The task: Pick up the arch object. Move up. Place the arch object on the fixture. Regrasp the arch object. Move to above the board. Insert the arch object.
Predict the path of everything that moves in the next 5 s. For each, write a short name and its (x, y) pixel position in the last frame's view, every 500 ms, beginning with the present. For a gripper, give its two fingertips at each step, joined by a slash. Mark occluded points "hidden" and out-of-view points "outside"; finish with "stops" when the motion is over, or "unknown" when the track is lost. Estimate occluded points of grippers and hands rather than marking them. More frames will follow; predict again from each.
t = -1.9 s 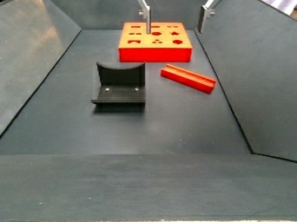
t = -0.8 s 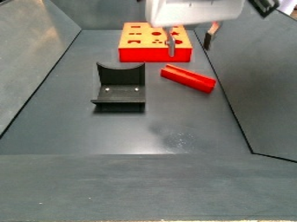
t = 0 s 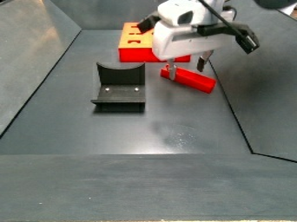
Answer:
red arch-shaped peg: (188, 79) (188, 79) (192, 78) (195, 77) (196, 76) (195, 71) (197, 60) (200, 46) (204, 27) (206, 13) (195, 18)
gripper: (173, 77)/(197, 71) (176, 84)/(196, 74) (181, 83)/(200, 74) (186, 80)/(194, 75) (187, 79)/(196, 75) (186, 76)/(195, 72) (189, 63)/(198, 60) (191, 50)/(200, 47) (195, 33)/(205, 30) (197, 15)/(208, 13) (183, 21)/(198, 21)

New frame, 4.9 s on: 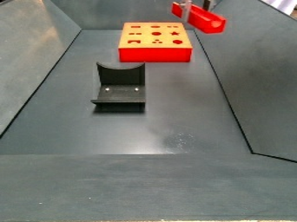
red arch-shaped peg: (199, 18) (181, 19) (163, 21) (147, 23) (137, 27) (126, 32) (120, 43) (120, 66) (119, 71) stops
gripper: (186, 21)/(201, 20) (171, 24)/(188, 25) (154, 27)/(173, 28) (136, 23)/(154, 25) (120, 21)/(138, 22) (109, 20)/(127, 20) (112, 41)/(129, 40) (113, 71)/(128, 70) (113, 73)/(127, 73) (102, 65)/(135, 65) (97, 41)/(134, 40)

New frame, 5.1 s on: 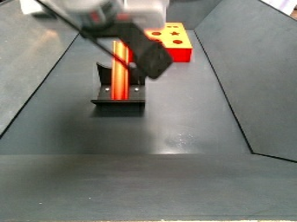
gripper: (97, 36)/(134, 36) (94, 3)/(132, 1) outside outside outside outside outside outside (101, 17)/(138, 13) (104, 45)/(138, 43) (114, 58)/(129, 57)

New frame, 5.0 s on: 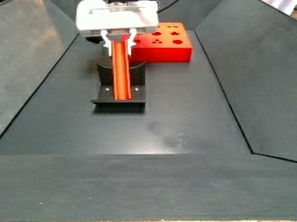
red arch-shaped peg: (121, 70) (116, 44) (114, 27) (112, 11) (110, 0) hidden hidden hidden (152, 2) (140, 10) (135, 16)
gripper: (114, 58)/(129, 57) (109, 31)/(125, 32) outside outside outside outside outside outside outside outside outside

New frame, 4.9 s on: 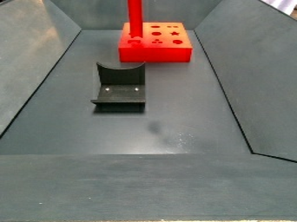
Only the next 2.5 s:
red arch-shaped peg: (135, 15) (134, 17) (133, 19) (131, 21) (136, 22) (139, 23)
gripper: outside outside (128, 2)/(140, 3) (124, 3)/(137, 4) (128, 8)/(141, 8) (132, 18)/(144, 18)

